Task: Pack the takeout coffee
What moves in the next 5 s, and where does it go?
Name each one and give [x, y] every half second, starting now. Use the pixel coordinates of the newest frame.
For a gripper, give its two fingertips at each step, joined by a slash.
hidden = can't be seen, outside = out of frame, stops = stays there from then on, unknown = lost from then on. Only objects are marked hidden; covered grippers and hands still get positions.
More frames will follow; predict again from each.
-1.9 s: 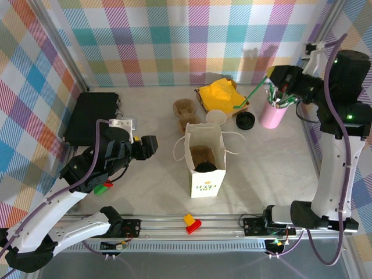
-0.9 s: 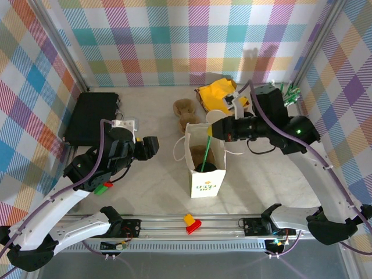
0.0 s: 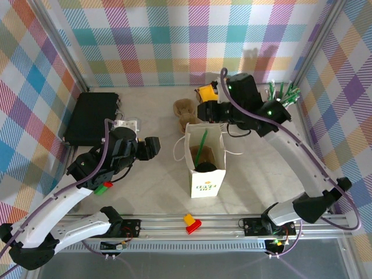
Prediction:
green wrapped straw: [201, 148] [209, 145] [209, 145] [209, 145] [209, 145] [209, 145] [209, 145] [209, 145] [209, 145] [209, 145] hidden
yellow napkin: [221, 96] [221, 96] [221, 96] [221, 96] [221, 96] [221, 95] [221, 92] [221, 88] [218, 79] [214, 77] [201, 119]
robot's left gripper: [140, 140]/[156, 140] [141, 140]/[157, 140] [142, 140]/[158, 140] [145, 139]/[161, 139] [146, 139]/[162, 139] [147, 139]/[163, 140] [148, 140]/[164, 140] [149, 139]/[165, 140] [153, 135]/[168, 135] [167, 137]/[178, 136] [176, 142]/[186, 142]
robot's right gripper: [198, 112]/[203, 112] [218, 80]/[228, 82] [225, 80]/[235, 82] [224, 88]/[235, 90] [222, 95]/[233, 97] [223, 97]/[231, 99] [227, 97]/[229, 97] [233, 74]/[234, 74] [239, 54]/[240, 54] [224, 80]/[224, 80] [206, 126]/[206, 126]

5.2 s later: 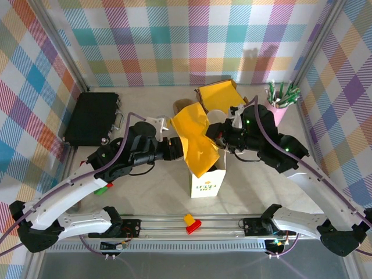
yellow napkin: [195, 138] [199, 142] [201, 145] [203, 149] [203, 152] stops
robot's left gripper: [177, 144]/[188, 144] [180, 146]/[190, 146] [182, 147]/[189, 147] [182, 147]/[187, 147] [181, 149]/[186, 149] [181, 149]/[185, 149] [176, 142]/[186, 143] [150, 121]/[170, 122] [101, 126]/[127, 121] [93, 153]/[115, 145] [104, 152]/[124, 146]
robot's right gripper: [203, 132]/[204, 133] [204, 138]/[205, 138] [205, 143]/[206, 143] [208, 147]/[208, 147] [210, 150]/[211, 150] [204, 141]/[213, 142] [199, 133]/[208, 134] [225, 116]/[242, 118] [263, 123]/[287, 131] [259, 147]/[279, 154] [249, 142]/[269, 143]

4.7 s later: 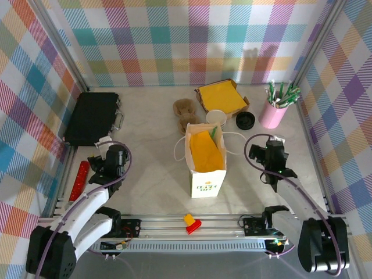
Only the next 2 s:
robot's left gripper: [94, 155]/[116, 147] [105, 150]/[125, 144] [113, 143]/[133, 140] [114, 137]/[134, 134] [112, 138]/[132, 134]
robot's right gripper: [256, 148]/[277, 153] [248, 140]/[268, 141] [244, 136]/[263, 135] stops

